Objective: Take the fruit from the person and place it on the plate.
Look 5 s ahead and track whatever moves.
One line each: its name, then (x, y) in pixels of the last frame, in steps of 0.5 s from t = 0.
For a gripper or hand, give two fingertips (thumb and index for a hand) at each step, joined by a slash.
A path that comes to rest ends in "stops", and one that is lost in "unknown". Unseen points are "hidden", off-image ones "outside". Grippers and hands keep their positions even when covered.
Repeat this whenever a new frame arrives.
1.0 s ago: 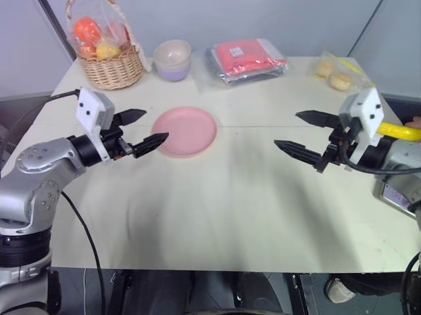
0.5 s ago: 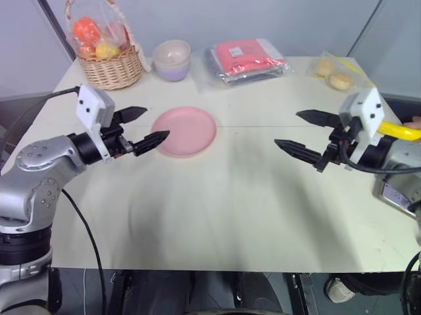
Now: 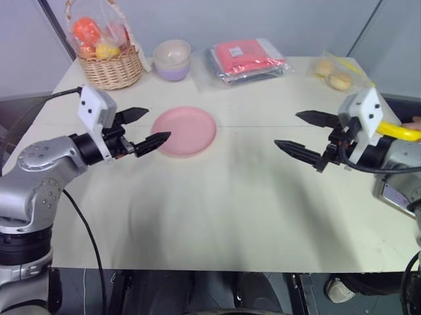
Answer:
yellow banana: (400, 131) (400, 132) (330, 91) (259, 50) (233, 33) (230, 30) (227, 28) (209, 72) (192, 117) (180, 126) (168, 125)
left gripper: (149, 110)/(172, 133) (153, 112)/(174, 135) (155, 104)/(178, 126) (158, 96)/(182, 117) (155, 95)/(180, 116) (144, 103)/(170, 123) (133, 110)/(160, 129) (119, 117)/(147, 135) (104, 125)/(134, 141) (106, 130)/(135, 147) (111, 133)/(139, 150)
right gripper: (274, 140)/(295, 114) (274, 142)/(295, 115) (261, 120)/(283, 100) (247, 99)/(272, 86) (225, 77)/(250, 72) (216, 57)/(237, 54) (209, 42)/(227, 41) (194, 85)/(210, 82) (179, 127)/(193, 122) (174, 128)/(191, 124) (170, 116)/(191, 113)
person's hand: (401, 125)/(413, 129) (401, 125)/(413, 129) (335, 76)/(346, 81) (269, 27)/(279, 34) (246, 5)/(255, 12) (243, 3)/(252, 9) (240, 1)/(250, 6) (318, 69)/(315, 75) (396, 137)/(379, 144) (401, 157)/(377, 160) (389, 166)/(362, 165)

